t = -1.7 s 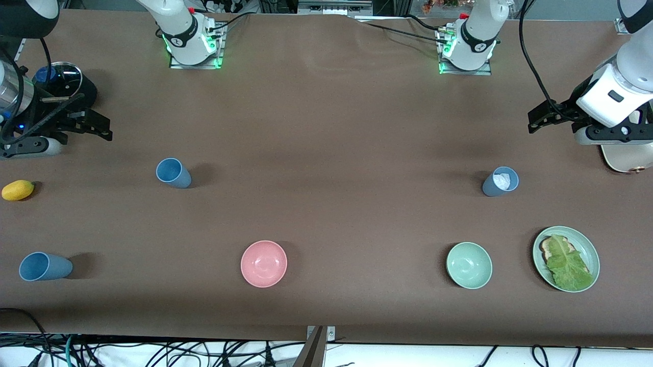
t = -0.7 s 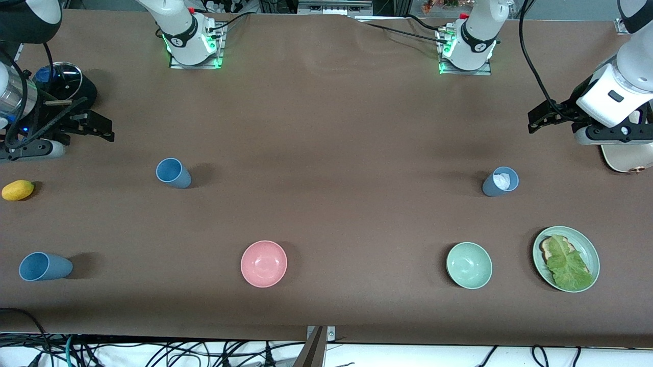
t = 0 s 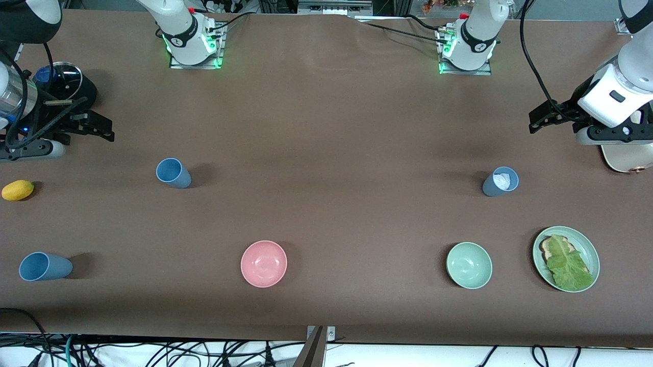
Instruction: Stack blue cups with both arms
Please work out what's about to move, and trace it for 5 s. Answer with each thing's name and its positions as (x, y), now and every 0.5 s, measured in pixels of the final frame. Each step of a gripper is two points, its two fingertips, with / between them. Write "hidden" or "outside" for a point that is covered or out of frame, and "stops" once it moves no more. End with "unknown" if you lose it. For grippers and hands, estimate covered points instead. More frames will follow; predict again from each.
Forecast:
blue cup with white contents: (500, 181) (500, 181) (500, 181) (500, 181) (500, 181) (500, 181) (500, 181) (497, 181) (490, 180) (431, 178) (389, 178)
robot's left gripper: (532, 129)/(572, 129) (532, 129)/(572, 129) (532, 129)/(572, 129) (532, 129)/(572, 129) (525, 136)/(562, 135) (517, 170)/(549, 171) (498, 178)/(527, 181) (503, 181)/(513, 182) (502, 183)/(502, 184) (444, 182)/(444, 182) (393, 180)/(394, 180)
robot's right gripper: (71, 141)/(111, 138) (71, 141)/(111, 138) (71, 141)/(111, 138) (71, 141)/(111, 138) (96, 153)/(132, 150) (122, 166)/(153, 164) (131, 174)/(159, 171) (138, 180)/(165, 177) (146, 179)/(165, 178) (158, 178)/(161, 178) (155, 184)/(157, 184)

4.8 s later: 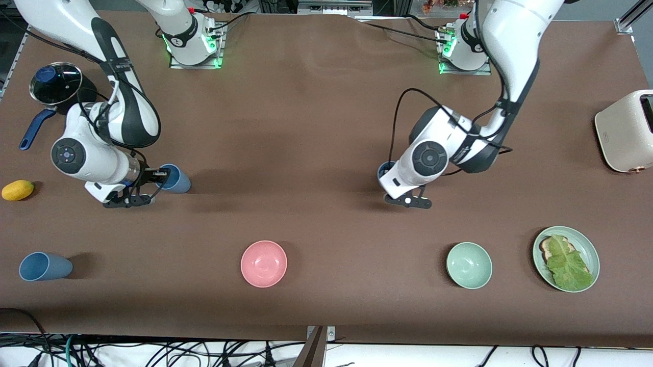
blue cup: (173, 178) (187, 182) (234, 177) (296, 167) (358, 156) (386, 157) (392, 165) (391, 168) (388, 170) (389, 174) (391, 175)
robot's left gripper: (400, 177)/(400, 177) (391, 185)/(402, 187) (431, 163)/(465, 166) (499, 154)/(538, 162) (515, 135)/(556, 142) (521, 139)/(563, 145) (531, 140)/(573, 145) stops
robot's right gripper: (159, 181)/(160, 181) (167, 185)/(169, 185) (219, 179)/(221, 179) (300, 157)/(302, 157) (353, 145)/(355, 145) (372, 153)/(373, 153) (378, 163)/(380, 163) (377, 164)/(378, 165) (375, 166)/(377, 166) (369, 164)/(384, 166) (339, 168)/(361, 172)

